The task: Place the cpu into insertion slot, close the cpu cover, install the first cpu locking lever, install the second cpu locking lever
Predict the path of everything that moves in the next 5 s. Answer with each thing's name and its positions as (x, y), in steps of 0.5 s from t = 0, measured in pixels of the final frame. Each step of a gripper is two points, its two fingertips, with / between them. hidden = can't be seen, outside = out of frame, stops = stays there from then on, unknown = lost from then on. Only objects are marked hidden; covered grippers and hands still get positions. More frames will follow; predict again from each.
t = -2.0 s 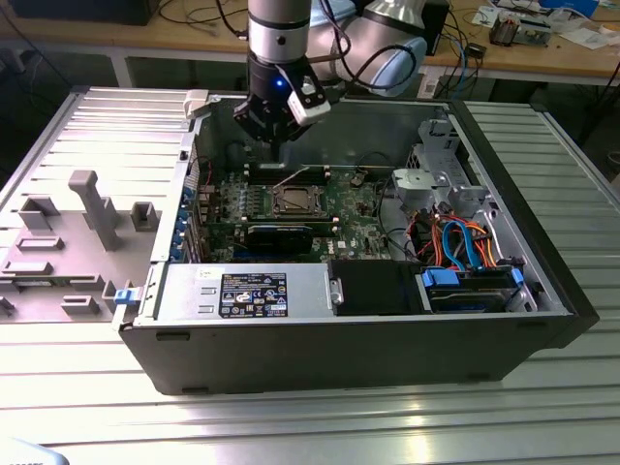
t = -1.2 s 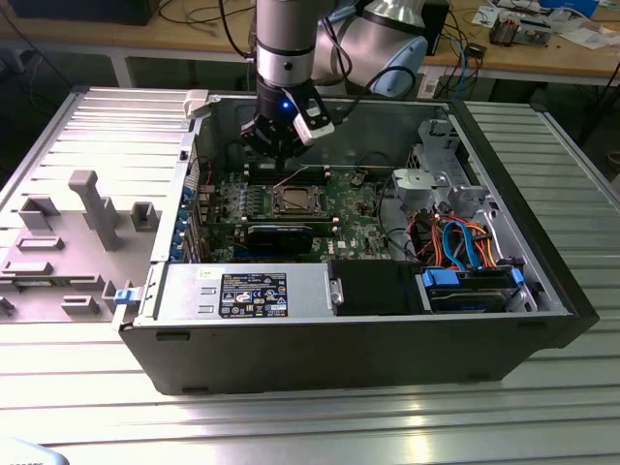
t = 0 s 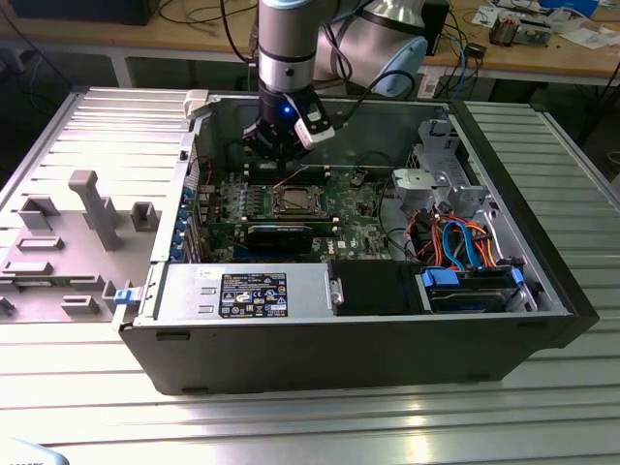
gripper: (283, 183)/(282, 183) (284, 184)/(284, 184) (286, 185)/(286, 185) (289, 187)/(289, 187) (293, 188)/(293, 188) (298, 189)/(298, 189) (302, 190)/(301, 190) stops

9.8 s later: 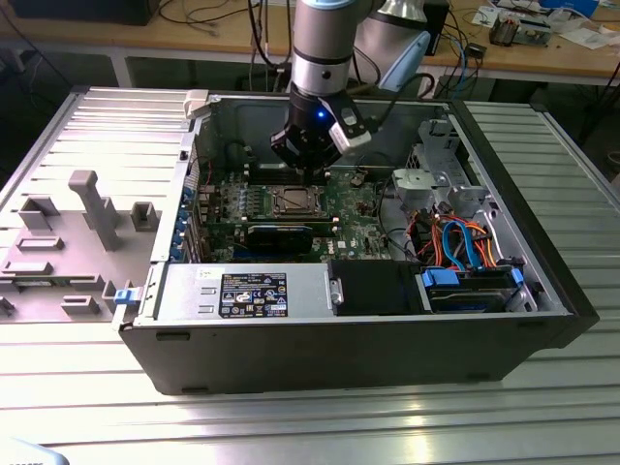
gripper: (308, 192)/(307, 192) (308, 196)/(308, 196) (308, 202)/(308, 202) (308, 208)/(308, 208) (309, 212)/(308, 212) (308, 215)/(308, 215) (305, 216)/(305, 216) (296, 217)/(296, 217) (288, 220)/(288, 220) (278, 220)/(277, 220) (274, 218)/(273, 218)

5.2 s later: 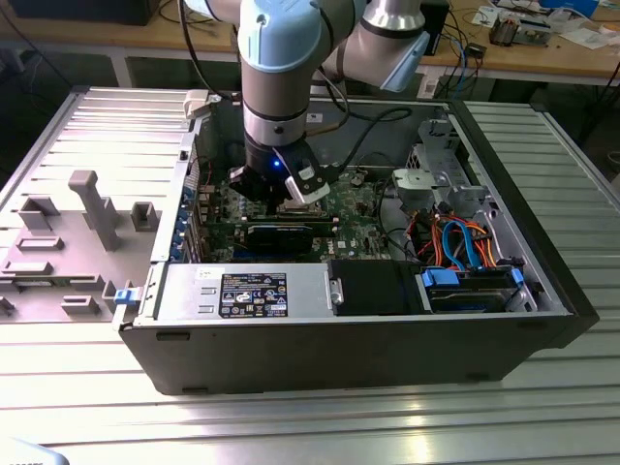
gripper: (274, 219)/(273, 219) (274, 221)/(273, 221) (273, 221)/(273, 221) (274, 220)/(273, 220) (274, 220)/(273, 220) (272, 220)/(272, 220) (270, 221)/(270, 221) (270, 222)/(270, 222) (271, 223)/(271, 223) (280, 218)/(279, 218) (288, 214)/(288, 214)

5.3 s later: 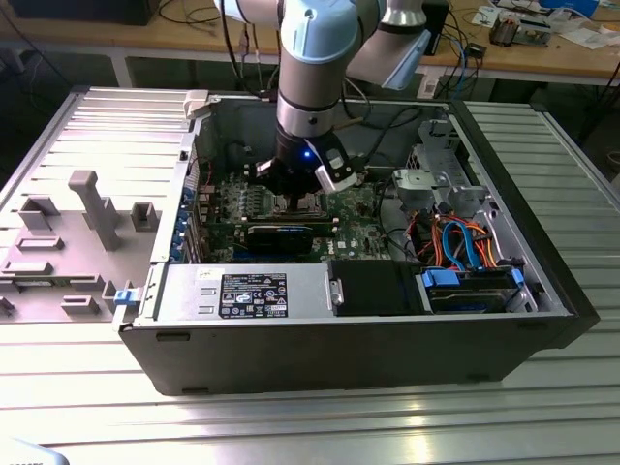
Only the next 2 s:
gripper: (295, 213)/(294, 213) (302, 212)/(301, 212) (302, 208)/(302, 208) (303, 203)/(302, 203) (303, 197)/(303, 197)

